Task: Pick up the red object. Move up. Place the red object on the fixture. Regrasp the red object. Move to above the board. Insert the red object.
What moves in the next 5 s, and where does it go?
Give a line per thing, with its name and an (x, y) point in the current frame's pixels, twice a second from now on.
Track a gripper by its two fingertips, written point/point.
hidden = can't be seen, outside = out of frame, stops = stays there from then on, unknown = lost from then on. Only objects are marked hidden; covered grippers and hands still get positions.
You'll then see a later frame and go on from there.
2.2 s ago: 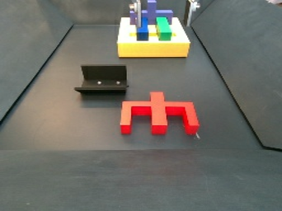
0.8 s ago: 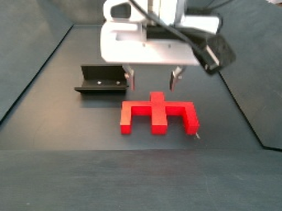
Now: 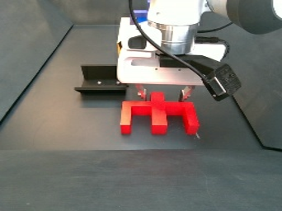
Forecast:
red three-pronged block: (159, 113) (167, 113) (169, 112) (171, 108) (172, 100) (165, 88) (147, 68) (132, 54) (119, 47) (108, 46) (98, 50)
gripper: (145, 103)/(178, 104) (155, 104)/(170, 104) (157, 104)/(172, 104) (158, 102)/(173, 103) (158, 95)/(174, 95) (155, 84)/(171, 84) (137, 56)/(153, 55) (124, 43)/(141, 43) (112, 34)/(129, 33) (102, 30)/(118, 30) (90, 34)/(106, 35)

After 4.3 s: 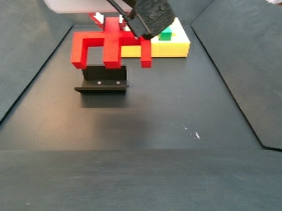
red three-pronged block: (112, 44) (102, 49) (93, 53) (96, 62) (97, 68) (99, 69) (100, 71) stops
gripper: (106, 31)/(122, 31) (96, 31)/(111, 32) (87, 38)/(102, 40) (90, 46)/(105, 49) (92, 52)/(106, 55) (88, 52)/(114, 56) (84, 51)/(115, 55) (75, 38)/(107, 43) (70, 37)/(103, 40) (60, 37)/(95, 40) (70, 34)/(103, 36)

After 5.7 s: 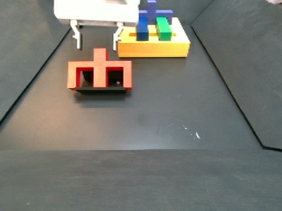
red three-pronged block: (100, 71) (100, 71) (99, 71) (97, 71) (93, 56) (87, 31) (81, 6) hidden hidden hidden hidden
gripper: (80, 49)/(113, 50) (81, 56)/(113, 57) (90, 58)/(105, 59) (90, 58)/(105, 59) (89, 57)/(103, 58) (90, 55)/(104, 56) outside outside outside outside outside

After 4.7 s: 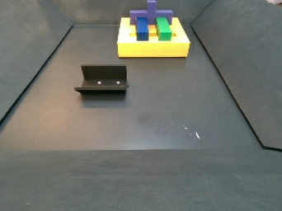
red three-pronged block: hidden (152, 0) (152, 4) (151, 8) (153, 10) (154, 10) (155, 18) stops
gripper: outside outside outside outside outside outside (148, 8)/(160, 9) (148, 10)/(160, 11) (147, 10)/(159, 10) (147, 11)/(159, 12) (148, 8)/(160, 9)

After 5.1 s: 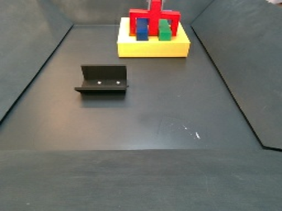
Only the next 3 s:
red three-pronged block: (154, 19) (155, 19) (155, 19) (154, 19) (154, 20) (154, 23) (155, 25)
gripper: (148, 8)/(160, 9) (149, 9)/(161, 10) (149, 9)/(160, 10) (148, 9)/(160, 10) (147, 9)/(158, 10) (147, 11)/(159, 12) (149, 15)/(161, 16)

